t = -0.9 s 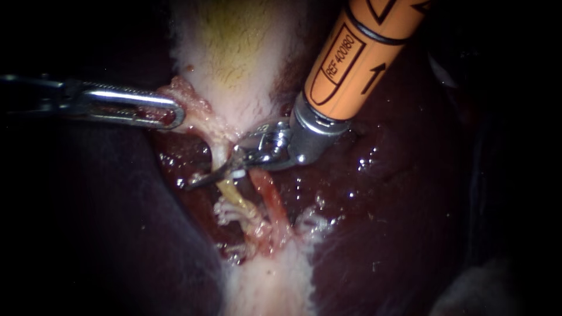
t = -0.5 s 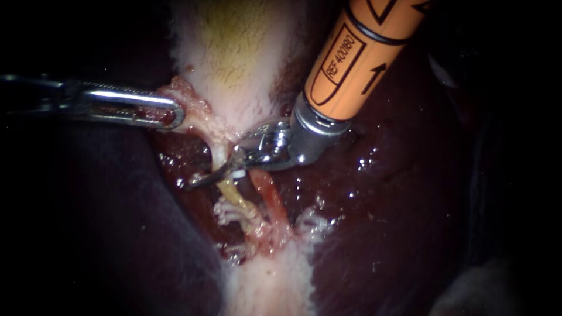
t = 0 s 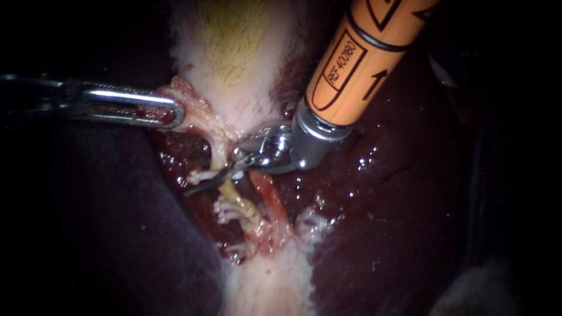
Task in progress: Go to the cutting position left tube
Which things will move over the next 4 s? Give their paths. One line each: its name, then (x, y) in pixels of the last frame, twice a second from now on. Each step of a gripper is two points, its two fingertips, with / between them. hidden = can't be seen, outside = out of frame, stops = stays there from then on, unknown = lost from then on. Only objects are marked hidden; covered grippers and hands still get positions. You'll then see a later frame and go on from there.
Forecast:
yellowish duct tube: (228, 187) (234, 183) (235, 183) (234, 184) (226, 187) (221, 188) (216, 188) (213, 190) (212, 192)
white surgical clip: (217, 176) (223, 168) (223, 165) (221, 164) (214, 166) (210, 169) (204, 170) (202, 173) (203, 177)
right gripper: (184, 195)/(198, 173) (215, 199)/(226, 171) (224, 201)/(232, 171) (224, 205)/(231, 173) (208, 213)/(212, 179) (193, 216)/(194, 180) (178, 217)/(178, 181) (168, 221)/(166, 184) (166, 227)/(163, 190)

